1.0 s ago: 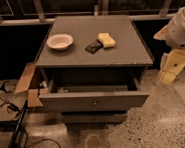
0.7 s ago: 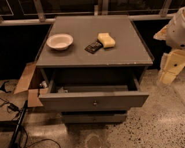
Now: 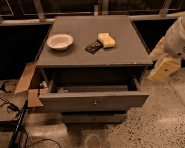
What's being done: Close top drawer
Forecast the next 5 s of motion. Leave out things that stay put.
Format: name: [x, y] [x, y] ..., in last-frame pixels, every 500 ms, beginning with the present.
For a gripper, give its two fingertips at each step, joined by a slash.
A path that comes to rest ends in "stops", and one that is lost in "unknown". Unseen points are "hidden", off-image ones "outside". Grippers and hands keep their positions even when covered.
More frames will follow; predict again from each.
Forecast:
robot gripper: [150, 78]/[150, 57] [143, 84]/[142, 77] [134, 94]/[132, 91] [128, 101]/[127, 99] [128, 105]/[127, 103] [124, 112]/[123, 109] [122, 113]/[121, 110] [121, 111]/[121, 108] [117, 106]/[117, 103] [114, 103]/[115, 100] [112, 99]/[112, 96]

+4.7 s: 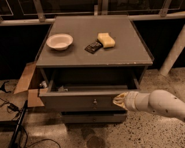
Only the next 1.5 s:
gray top drawer: [94, 87] [94, 84] [94, 81] [94, 79]
robot gripper: [113, 102]/[114, 99] [111, 97]/[112, 94] [109, 93]/[110, 91] [108, 90]/[109, 87]

